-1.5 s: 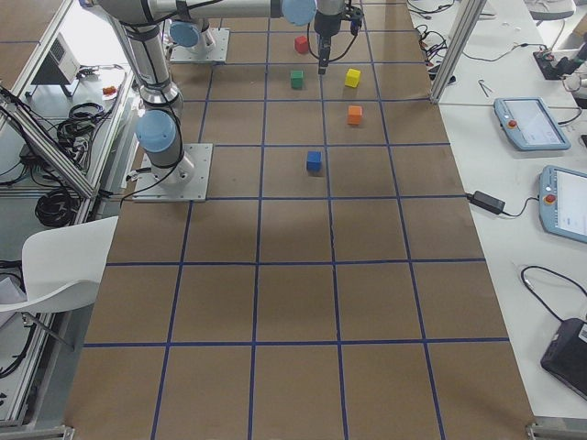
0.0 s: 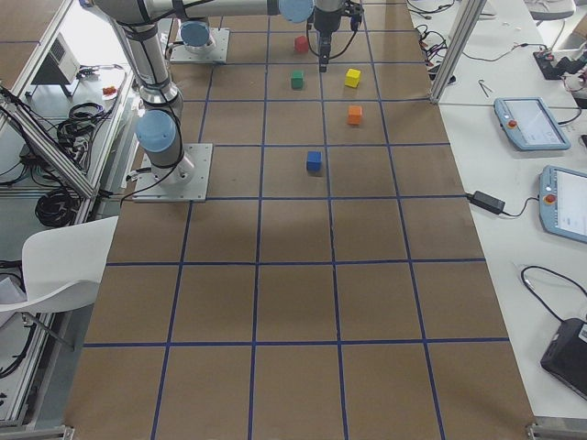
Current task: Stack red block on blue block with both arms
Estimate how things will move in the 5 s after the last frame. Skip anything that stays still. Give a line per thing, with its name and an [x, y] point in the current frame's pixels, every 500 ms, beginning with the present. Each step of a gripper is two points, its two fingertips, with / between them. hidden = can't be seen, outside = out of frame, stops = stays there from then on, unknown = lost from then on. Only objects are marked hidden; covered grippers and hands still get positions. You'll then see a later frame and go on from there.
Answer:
red block: [301, 44] [301, 44] [301, 44] [307, 45] [317, 48] [325, 53] [318, 76] [312, 99] [311, 103] stops
left gripper: outside outside [301, 46]/[301, 40] [307, 48]/[307, 42] [317, 51]/[317, 44] [325, 56]/[325, 49] [319, 78]/[319, 72] [314, 101]/[314, 94] [317, 98]/[317, 90] [320, 93]/[320, 85] outside
right gripper: [323, 72]/[323, 64] [321, 74]/[321, 65] [320, 75]/[320, 66] [319, 75]/[319, 67] [320, 75]/[320, 67] [320, 75]/[320, 67] [320, 75]/[320, 67] [319, 75]/[319, 67] [320, 75]/[320, 67] [320, 75]/[320, 67] [311, 79]/[311, 70]

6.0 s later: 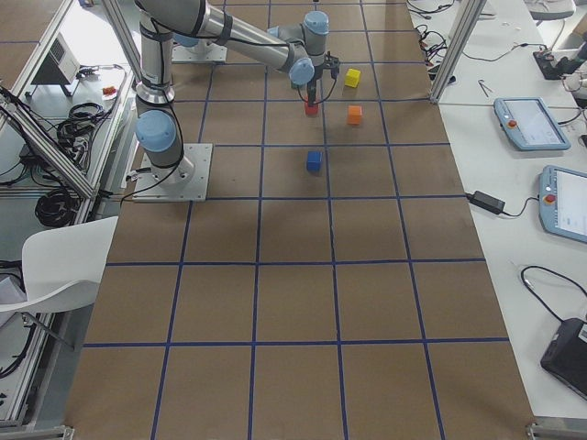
red block: [311, 105] [311, 105] [311, 105] [316, 103] [317, 116] [318, 129] [318, 140] [317, 146] [316, 151] stops
right gripper: [311, 107]/[311, 99] [311, 108]/[311, 100] [312, 108]/[312, 102] [316, 106]/[316, 99] [317, 119]/[317, 112] [318, 133]/[318, 126] [319, 144]/[319, 136] [317, 149]/[317, 142] [316, 154]/[316, 147] stops

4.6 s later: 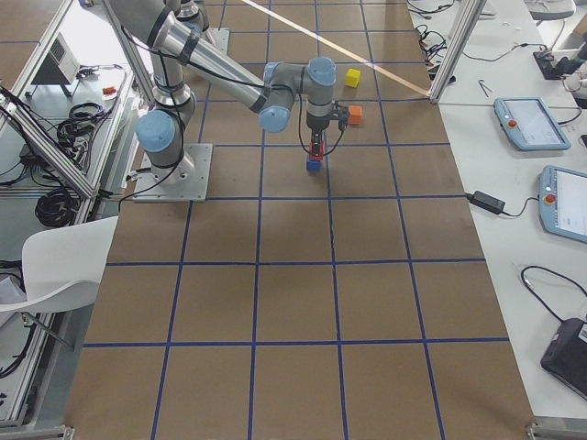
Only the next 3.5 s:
right gripper: [316, 155]/[316, 148] [315, 155]/[315, 148] [314, 156]/[314, 148] [317, 150]/[317, 142] [323, 141]/[323, 131] [328, 131]/[328, 121] [324, 86]/[324, 78] [324, 75]/[324, 67]

